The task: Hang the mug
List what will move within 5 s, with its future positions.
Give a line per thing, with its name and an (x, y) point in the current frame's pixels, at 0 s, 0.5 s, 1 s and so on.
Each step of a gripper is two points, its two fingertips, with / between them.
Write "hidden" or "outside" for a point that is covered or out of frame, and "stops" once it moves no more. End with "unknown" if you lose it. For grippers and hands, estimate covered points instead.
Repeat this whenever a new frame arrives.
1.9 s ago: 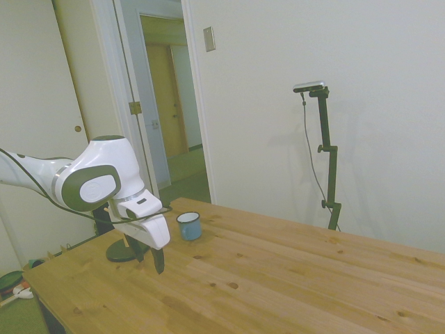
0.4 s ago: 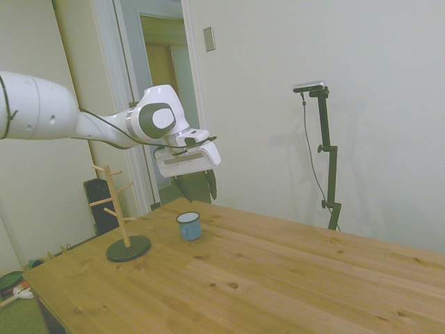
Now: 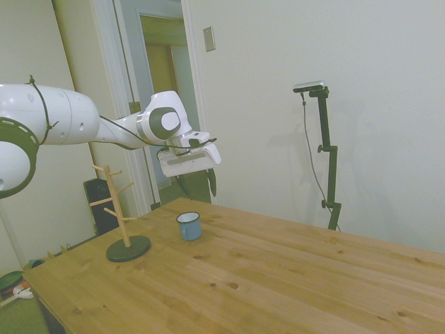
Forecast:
blue mug: (189, 226) (189, 226) (189, 226) (188, 226) (188, 226) (188, 226) (188, 226) (187, 226) (187, 225) (187, 222) (188, 213)
gripper: (213, 194)/(192, 197) (217, 205)/(197, 208) (217, 216)/(197, 219) (212, 212)/(192, 216) (210, 209)/(191, 212) (210, 211)/(191, 214) (211, 216)/(193, 219) (210, 223)/(193, 226) (204, 225)/(195, 226) (198, 225)/(198, 225) (200, 213)/(200, 213)

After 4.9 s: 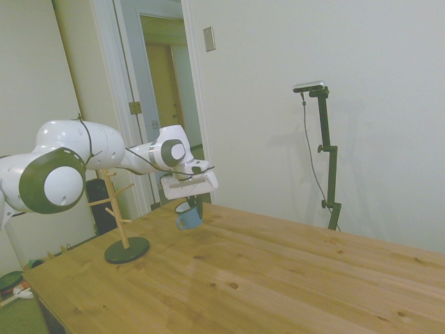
blue mug: (188, 215) (184, 195) (161, 184) (142, 174) (133, 167) (130, 165) (126, 164) (124, 165) (124, 171) (123, 177) (122, 183)
gripper: (200, 215)/(200, 215) (198, 196)/(198, 196) (173, 190)/(173, 190) (156, 176)/(156, 176) (148, 168)/(148, 168) (143, 165)/(143, 165) (140, 164)/(140, 164) (138, 168)/(138, 168) (139, 172)/(139, 172) stops

